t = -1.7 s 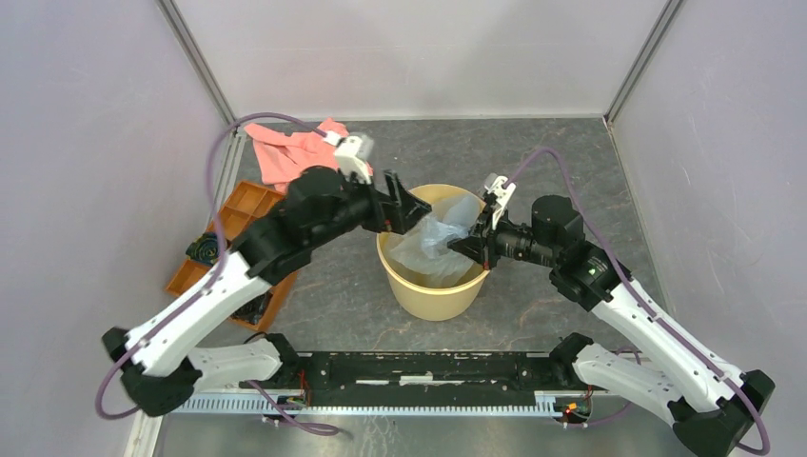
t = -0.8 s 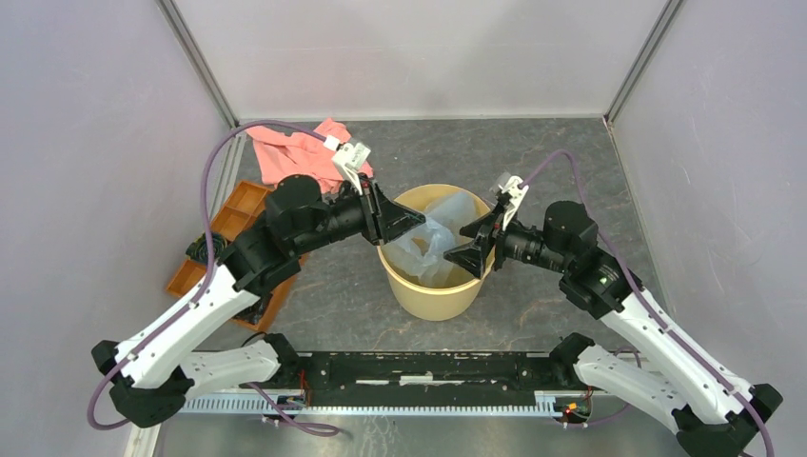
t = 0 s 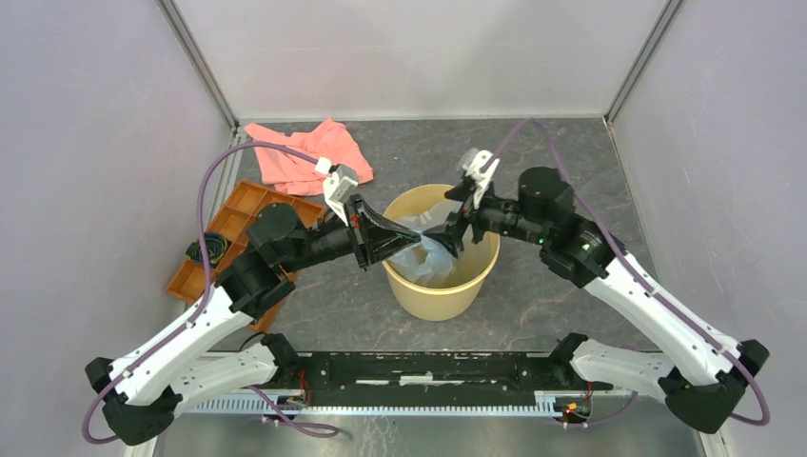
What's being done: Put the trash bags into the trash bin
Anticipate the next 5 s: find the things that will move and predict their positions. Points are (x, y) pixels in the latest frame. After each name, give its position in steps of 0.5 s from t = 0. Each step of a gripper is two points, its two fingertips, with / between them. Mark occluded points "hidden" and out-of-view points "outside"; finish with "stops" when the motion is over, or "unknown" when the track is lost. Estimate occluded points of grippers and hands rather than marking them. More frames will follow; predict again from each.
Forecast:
translucent blue trash bag: (425, 249) (428, 245) (427, 245) (433, 239) (439, 230) (445, 220) (449, 216) (456, 215) (434, 225) stops
robot's left gripper: (420, 236)/(420, 236) (396, 228)/(396, 228) (364, 220)/(377, 222) (348, 220)/(370, 220) (365, 251)/(388, 254) (394, 222)/(422, 234) (431, 243)/(470, 266) (430, 235)/(456, 243) (378, 210)/(378, 210) (408, 210)/(408, 210) (409, 209)/(409, 209)
robot's right gripper: (424, 232)/(444, 196) (470, 215)/(470, 215) (469, 221)/(469, 221) (477, 192)/(477, 192) (480, 167)/(480, 167) (468, 146)/(468, 146) (471, 142)/(471, 142) (482, 140)/(482, 140) (497, 172)/(505, 169) (488, 228)/(524, 204) (422, 238)/(447, 215)

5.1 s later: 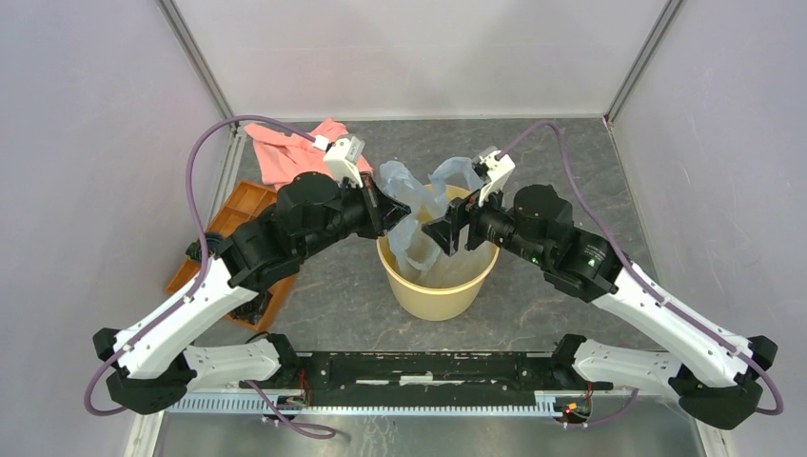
translucent blue trash bag: (436, 227) (436, 226) (436, 226) (438, 226) (436, 238) (436, 248) stops
robot's left gripper: (408, 208)/(408, 208) (404, 204)/(404, 204) (401, 201)/(401, 201) (378, 202)/(378, 202) (352, 228)/(352, 228) (351, 261)/(351, 261) (360, 269)/(360, 269) (326, 265)/(355, 263) (335, 232)/(370, 242) (359, 206)/(391, 232) (377, 205)/(403, 236)
robot's right gripper: (424, 225)/(448, 207) (440, 210)/(463, 198) (439, 206)/(443, 204) (487, 219)/(487, 219) (504, 264)/(504, 264) (504, 291)/(505, 290) (495, 283)/(505, 281) (505, 293)/(530, 275) (505, 256)/(540, 238) (507, 230)/(524, 221) (503, 209)/(503, 209)

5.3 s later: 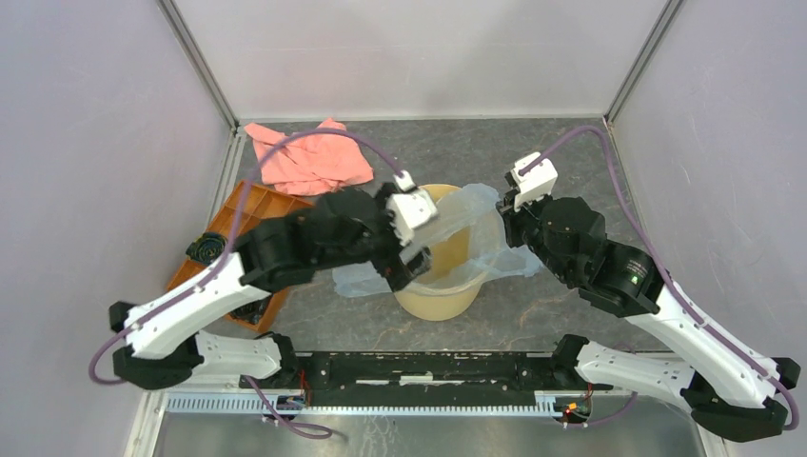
robot's left gripper: (406, 225)/(428, 264) (397, 232)/(412, 253) (375, 214)/(380, 217) (371, 191)/(371, 191) (374, 208)/(374, 208) (367, 239)/(373, 238) (335, 241)/(358, 238) (351, 281)/(366, 277) (381, 298)/(384, 297) (374, 304)/(376, 303) (370, 306)/(374, 304)
robot's right gripper: (498, 202)/(498, 202) (503, 202)/(503, 202) (503, 192)/(503, 192) (491, 187)/(491, 187) (492, 189)/(492, 189) (498, 211)/(503, 209) (511, 226)/(546, 212) (498, 255)/(522, 245) (495, 270)/(505, 265) (492, 283)/(503, 280) (494, 280)/(518, 276)

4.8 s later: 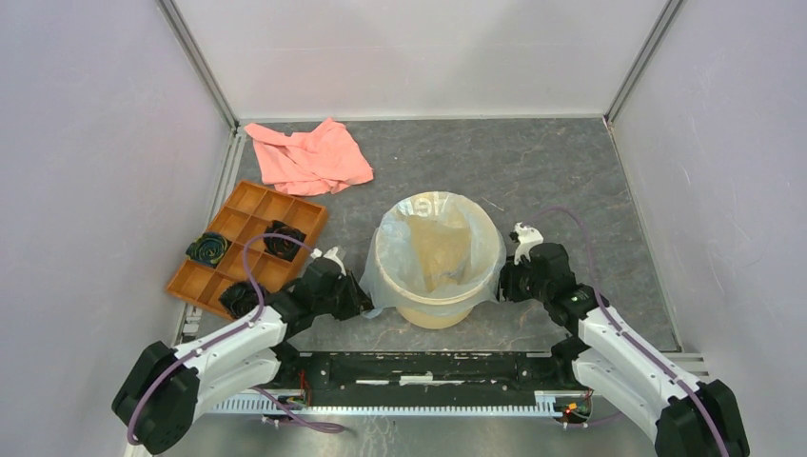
translucent blue trash bag: (434, 252) (436, 249) (436, 250) (436, 249) (438, 249) (435, 249) (436, 244) (439, 239) stops
robot's left gripper: (371, 307)/(374, 306) (366, 304)/(373, 301) (359, 291)/(376, 285) (362, 300)/(377, 295) (364, 298)/(378, 293) (364, 296)/(377, 292) (364, 296)/(377, 291) (363, 294)/(376, 289) (359, 295)/(375, 290) (355, 284)/(376, 276) (345, 264)/(369, 257)
robot's right gripper: (488, 285)/(504, 282) (510, 251)/(546, 245) (504, 227)/(536, 210) (448, 221)/(457, 214) (459, 213)/(473, 207) (407, 230)/(420, 221) (431, 218)/(451, 207) (449, 209)/(469, 199) (435, 215)/(446, 208) (437, 215)/(455, 206) (428, 246)/(457, 222)

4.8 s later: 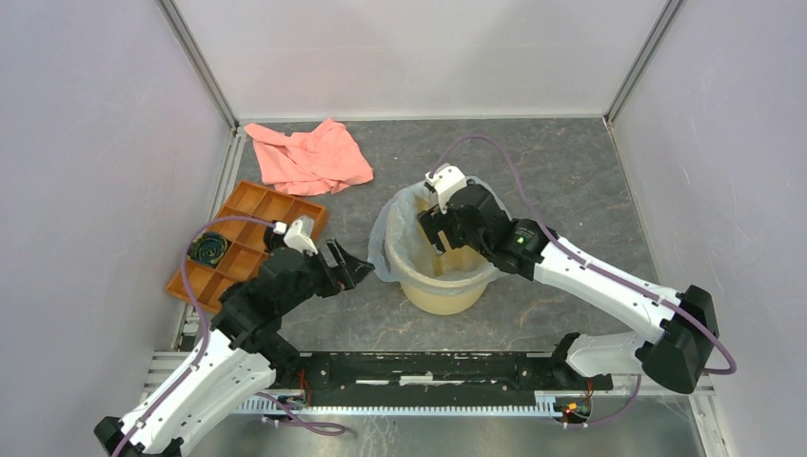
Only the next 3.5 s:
translucent blue trash bag: (440, 237) (439, 237) (439, 237) (454, 234) (459, 237) (463, 250) stops
yellow trash bin: (445, 247) (444, 247) (444, 247) (457, 245) (461, 247) (464, 260) stops
robot's left gripper: (348, 273)/(372, 266) (336, 260)/(361, 253) (330, 253)/(356, 248) (328, 249)/(354, 243) (327, 248)/(354, 243) (328, 247)/(355, 242) (330, 238)/(358, 235) (290, 167)/(322, 169)
robot's right gripper: (431, 232)/(460, 212) (423, 271)/(447, 246) (427, 278)/(450, 253) (464, 269)/(492, 246) (449, 276)/(475, 253) (455, 296)/(480, 271) (447, 253)/(478, 229) (510, 192)/(552, 162)

